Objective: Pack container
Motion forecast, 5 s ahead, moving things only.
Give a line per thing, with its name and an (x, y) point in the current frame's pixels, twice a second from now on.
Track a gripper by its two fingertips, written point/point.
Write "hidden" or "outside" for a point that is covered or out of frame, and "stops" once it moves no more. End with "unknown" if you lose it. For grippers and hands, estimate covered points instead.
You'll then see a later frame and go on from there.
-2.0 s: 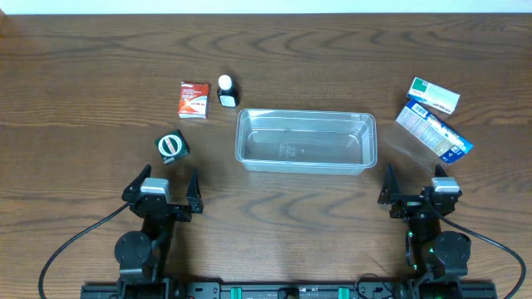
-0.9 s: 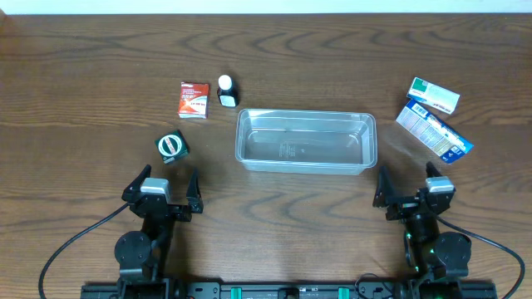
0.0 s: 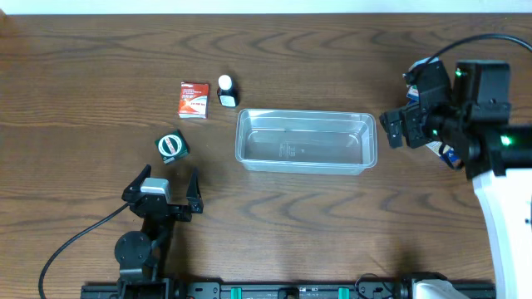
blue Kool Fever box: (434, 131) (434, 131) (434, 131) (435, 134) (436, 124) (433, 80) hidden hidden hidden hidden hidden
robot's right gripper: (383, 118)/(428, 103) (416, 117)/(461, 109) (411, 122)/(449, 115) (429, 127)/(438, 126) (440, 124)/(440, 124) (403, 74)/(403, 74) (352, 107)/(352, 107) (324, 126)/(324, 126) (314, 136)/(314, 136) (319, 140)/(319, 140) (322, 139)/(322, 139)

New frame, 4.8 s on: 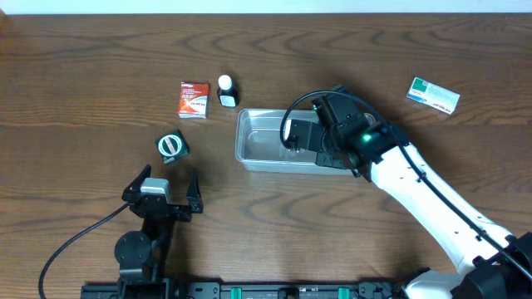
blue Kool Fever box: hidden hidden hidden hidden (327, 135) (327, 142) (326, 147) stops
robot's right gripper: (322, 139)/(322, 139) (324, 140)/(324, 140) (324, 139)/(324, 139) (325, 138)/(325, 138) (327, 140)/(329, 126) (323, 148)/(330, 119) (332, 125)/(363, 85) (397, 110)/(439, 113) (402, 105)/(442, 119) (416, 72)/(453, 90) (437, 80)/(467, 108)

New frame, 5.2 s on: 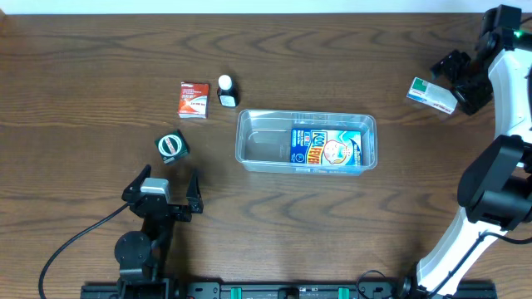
white and green medicine box: (433, 96) (433, 96) (433, 96) (434, 99) (437, 106) (439, 109) (440, 110) (439, 110) (435, 102) (407, 105) (373, 110)
robot's right gripper: (437, 79)/(459, 105) (447, 66)/(454, 104) (434, 72)/(439, 107) (431, 82)/(436, 115) (426, 107)/(436, 131) (437, 103)/(456, 127) (430, 104)/(449, 123) (432, 109)/(441, 116) (426, 105)/(434, 111) (390, 75)/(400, 75) (329, 110)/(336, 101)

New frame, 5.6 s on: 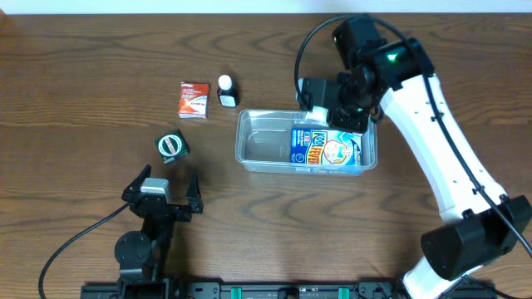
white and green medicine box: (332, 116) (336, 133) stops
robot's left gripper: (151, 166)/(195, 170) (151, 166)/(195, 170) (151, 166)/(195, 170) (151, 166)/(195, 170) (151, 166)/(195, 170) (151, 166)/(195, 170) (151, 166)/(195, 170) (155, 168)/(198, 173) (144, 135)/(188, 134) (163, 101)/(202, 105) (171, 95)/(206, 99)
robot's right gripper: (332, 126)/(334, 115) (337, 138)/(337, 128) (337, 140)/(337, 130) (336, 150)/(336, 120) (326, 152)/(331, 113) (322, 106)/(357, 69) (431, 77)/(480, 90) (444, 79)/(491, 97) stops

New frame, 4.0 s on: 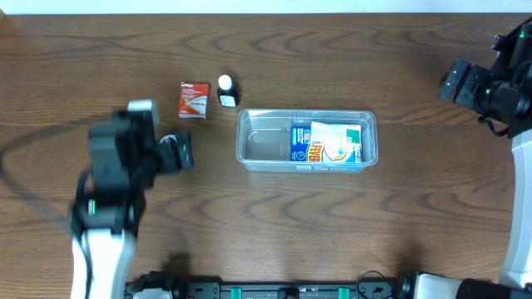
red and white medicine box: (194, 100) (194, 100) (194, 100) (194, 100) (193, 100) (193, 100) (189, 96) (200, 95) (264, 115) (285, 130) hidden
robot's left gripper: (144, 135)/(188, 134) (163, 101)/(202, 105) (171, 95)/(206, 99) (173, 98)/(207, 101) (175, 98)/(209, 102) (181, 99)/(203, 102) (174, 86)/(197, 89) (186, 93)/(211, 98) (263, 114)/(286, 125) (270, 130)/(294, 134) (268, 137)/(290, 139)

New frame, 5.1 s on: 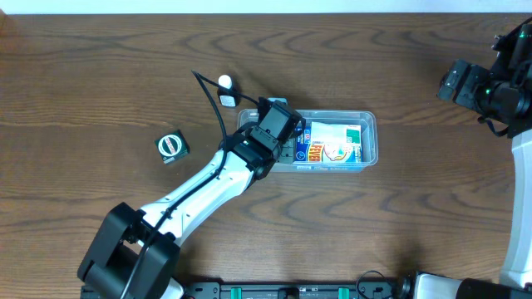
robot's left gripper: (267, 138)/(290, 141) (266, 145)/(287, 148) (267, 145)/(288, 148) (267, 146)/(288, 148) (267, 146)/(287, 147) (264, 146)/(289, 146) (264, 142)/(293, 142) (260, 128)/(300, 131) (158, 140)/(203, 129) (157, 157)/(193, 143) (154, 156)/(188, 140)

